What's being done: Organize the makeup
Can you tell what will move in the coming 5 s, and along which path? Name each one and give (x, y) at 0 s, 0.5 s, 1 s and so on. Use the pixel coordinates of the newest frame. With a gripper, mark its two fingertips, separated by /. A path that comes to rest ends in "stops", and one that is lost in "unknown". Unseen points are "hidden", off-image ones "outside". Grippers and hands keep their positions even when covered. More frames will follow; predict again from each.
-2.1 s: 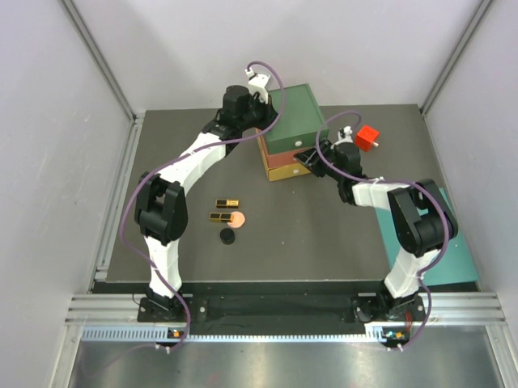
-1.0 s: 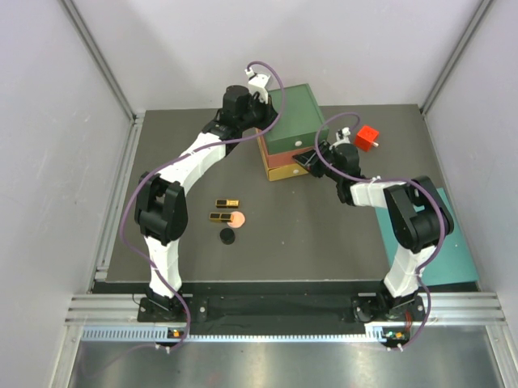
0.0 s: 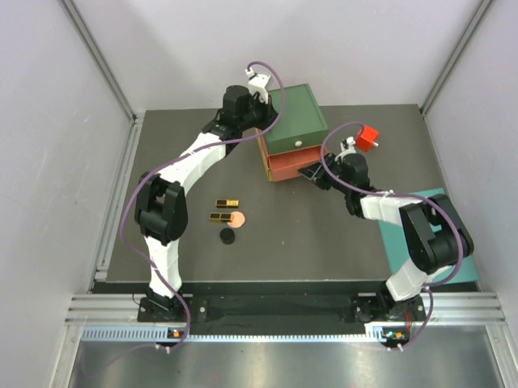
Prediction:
coral red drawer: (294, 151) (299, 165) stops
round peach makeup puff: (236, 219) (236, 219) (236, 219) (236, 219) (236, 219) (236, 219) (234, 218) (246, 224) (263, 229) (281, 215) (289, 185)
robot's right gripper: (301, 170)/(303, 172) (306, 184)/(309, 186) (307, 183)/(319, 187) (265, 205)/(278, 197) (242, 223)/(253, 211) (241, 225)/(249, 217) (234, 219)/(239, 214) (234, 215)/(235, 215) (267, 232)/(267, 232) (277, 208)/(277, 208) (298, 172)/(298, 172)

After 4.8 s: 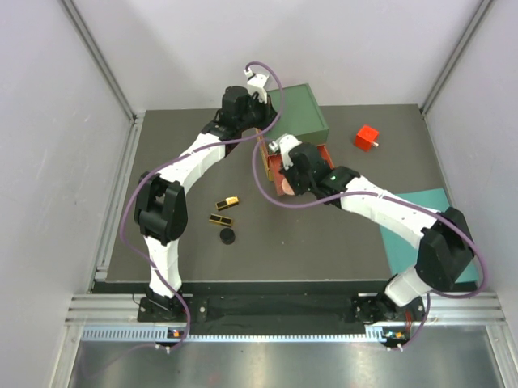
small round black jar: (227, 236) (227, 236) (227, 236) (227, 236) (227, 236) (227, 236) (229, 236) (234, 238) (268, 247) hidden hidden
robot's right gripper: (293, 180)/(293, 180) (293, 166)/(303, 160) (272, 183)/(287, 169) (241, 222)/(250, 203) (225, 238)/(230, 219) (224, 245)/(230, 228) (224, 244)/(227, 234) (231, 242)/(235, 232) (267, 251)/(270, 239) (277, 203)/(284, 191) (289, 162)/(299, 154)

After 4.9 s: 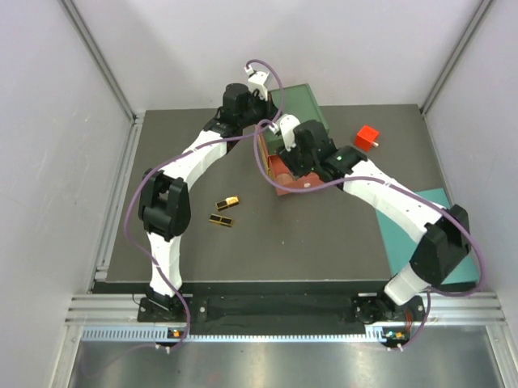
coral red drawer: (299, 165) (299, 165) (299, 165) (299, 165) (299, 165) (299, 165) (294, 150) (291, 142) stops
robot's right gripper: (291, 167)/(301, 158) (284, 167)/(294, 160) (282, 171)/(298, 158) (300, 156)/(304, 153) (318, 189)/(318, 189) (313, 191)/(313, 191) (305, 170)/(305, 170) (301, 159)/(301, 159) (299, 170)/(306, 170) (295, 181)/(304, 188) (296, 177)/(298, 185)

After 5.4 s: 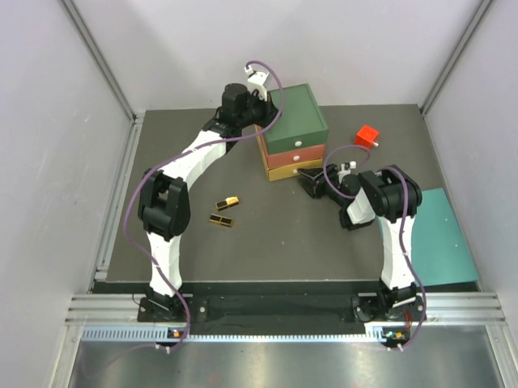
yellow drawer: (290, 154) (290, 154) (290, 154) (290, 154) (290, 154) (294, 164) (295, 169) stops
robot's right gripper: (299, 169)/(299, 178) (299, 167)/(299, 173) (294, 168)/(294, 174) (294, 169)/(294, 173) (295, 169)/(295, 172) (300, 178)/(300, 182) (306, 193)/(306, 194) (298, 163)/(299, 167) (297, 159)/(297, 159) (262, 185)/(262, 185) (246, 226)/(252, 216)

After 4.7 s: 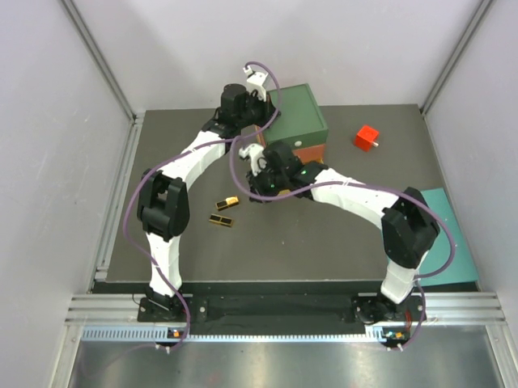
black and gold lipstick: (221, 220) (221, 220) (221, 220) (221, 220) (221, 220) (236, 225) (274, 226) hidden hidden hidden hidden
robot's right gripper: (250, 199)/(252, 198) (240, 227)/(247, 214) (227, 226)/(236, 206) (221, 226)/(231, 207) (224, 224)/(225, 221) (243, 229)/(244, 226) (278, 226)/(280, 223) (296, 193)/(299, 190) (299, 174)/(302, 171) (294, 173)/(297, 168) (291, 175)/(304, 159)

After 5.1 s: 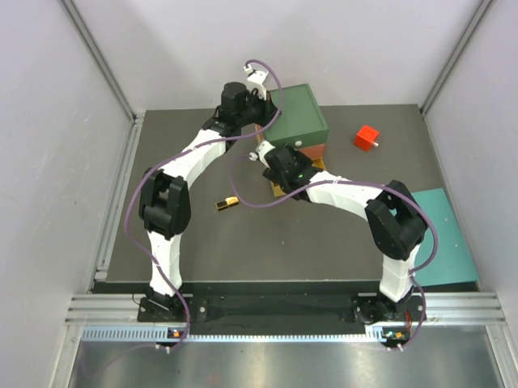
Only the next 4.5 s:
robot's right gripper: (291, 175)/(303, 158) (261, 186)/(275, 166) (234, 211)/(244, 190) (221, 211)/(232, 192) (226, 214)/(231, 207) (237, 215)/(240, 212) (253, 201)/(256, 196) (289, 187)/(291, 182) (293, 176)/(296, 172) (289, 177)/(300, 160)

